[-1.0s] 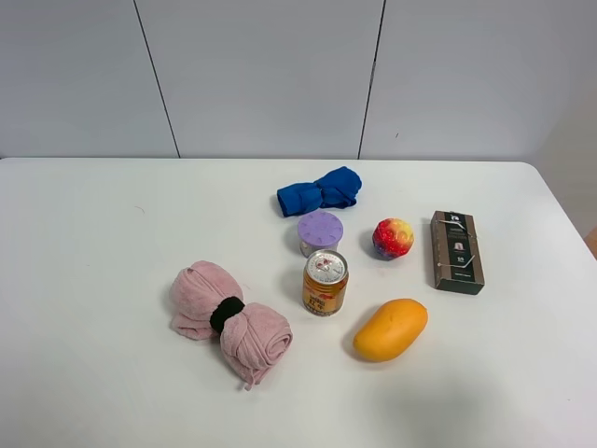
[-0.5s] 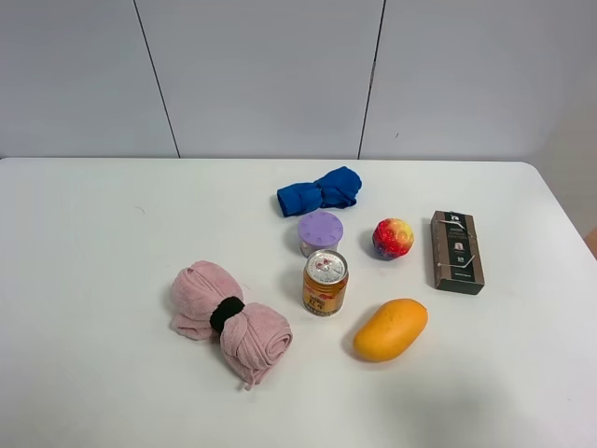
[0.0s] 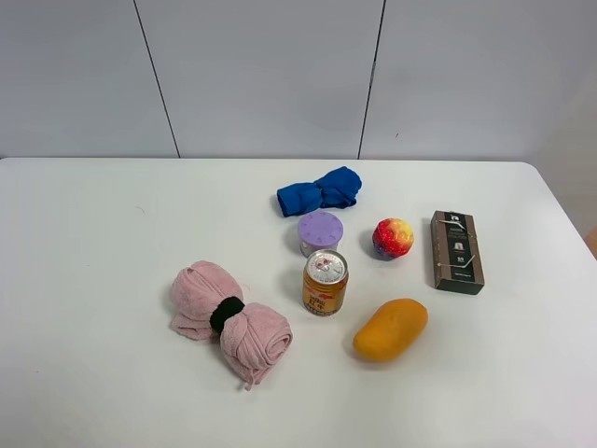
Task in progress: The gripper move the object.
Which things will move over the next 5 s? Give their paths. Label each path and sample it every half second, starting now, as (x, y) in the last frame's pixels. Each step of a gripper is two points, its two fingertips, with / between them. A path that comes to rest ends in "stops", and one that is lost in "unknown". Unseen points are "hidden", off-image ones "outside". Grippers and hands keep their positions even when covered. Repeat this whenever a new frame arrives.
brown and black rectangular box: (457, 252) (457, 252) (457, 252) (457, 252) (457, 252) (458, 252) (461, 253) (466, 217) (408, 166) (279, 134) (235, 186)
black robot gripper: outside (531, 149)/(595, 160) (487, 184)/(552, 195) (445, 218)/(511, 229) (436, 232)/(501, 244) (431, 245)/(493, 256) (437, 257)/(490, 260) (440, 230)/(493, 227) (382, 184)/(436, 174) (260, 156)/(307, 137) (219, 207)/(260, 188)

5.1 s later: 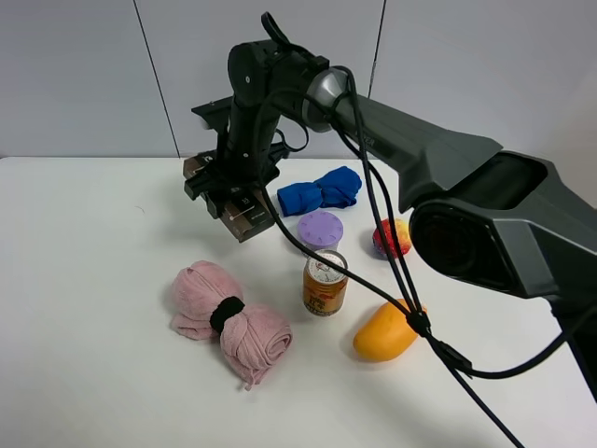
brown and black rectangular box: (229, 196) (231, 222) (234, 230) (231, 237) stops
black robot gripper: (215, 217)/(254, 198) (218, 241)/(254, 222) (222, 249)/(256, 230) (213, 249)/(259, 223) outside outside outside outside outside outside outside

